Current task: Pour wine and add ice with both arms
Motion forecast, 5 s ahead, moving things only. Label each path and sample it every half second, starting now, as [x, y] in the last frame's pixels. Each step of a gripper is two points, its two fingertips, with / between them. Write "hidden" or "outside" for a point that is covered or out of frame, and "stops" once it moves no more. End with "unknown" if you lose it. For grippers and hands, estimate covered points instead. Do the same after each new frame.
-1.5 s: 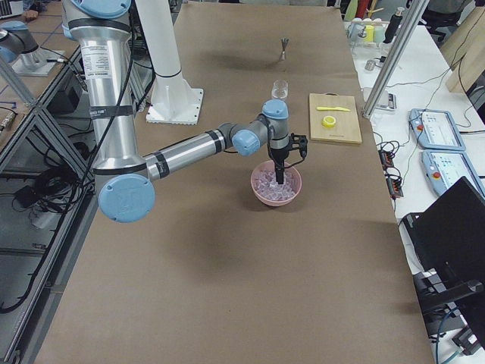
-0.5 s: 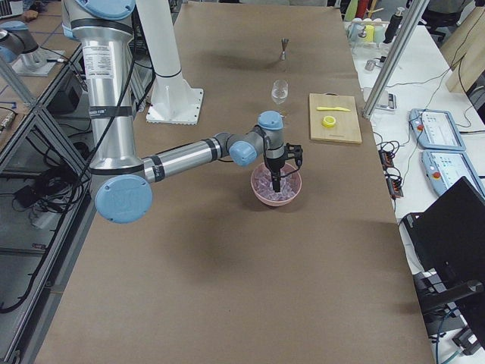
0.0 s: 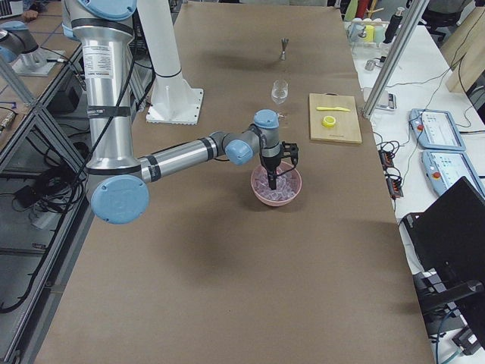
clear ice cube: [274, 189] [278, 162] [283, 135] [287, 107] [287, 97] [287, 86] [286, 79] [282, 81] [279, 83] [279, 88] [280, 93]
robot's right gripper: [273, 179]/[274, 190] [274, 177]/[274, 183] [279, 144]/[280, 150] [287, 103]/[288, 109] [288, 83]/[288, 89] [285, 75]/[284, 80] [286, 77]/[285, 82] [283, 80]/[282, 85] [281, 81]/[280, 85] [280, 79]/[279, 87] [280, 73]/[278, 86]

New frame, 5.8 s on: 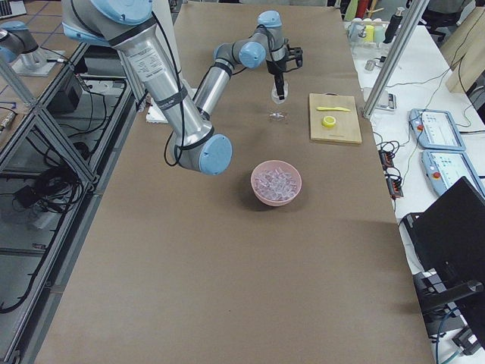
robot's right gripper: [281, 87]/[282, 100] [295, 116]/[302, 131] [297, 162]/[308, 180] [266, 219]/[274, 243] [245, 247]/[250, 272] [245, 251]/[249, 278] [250, 242]/[255, 268] stops

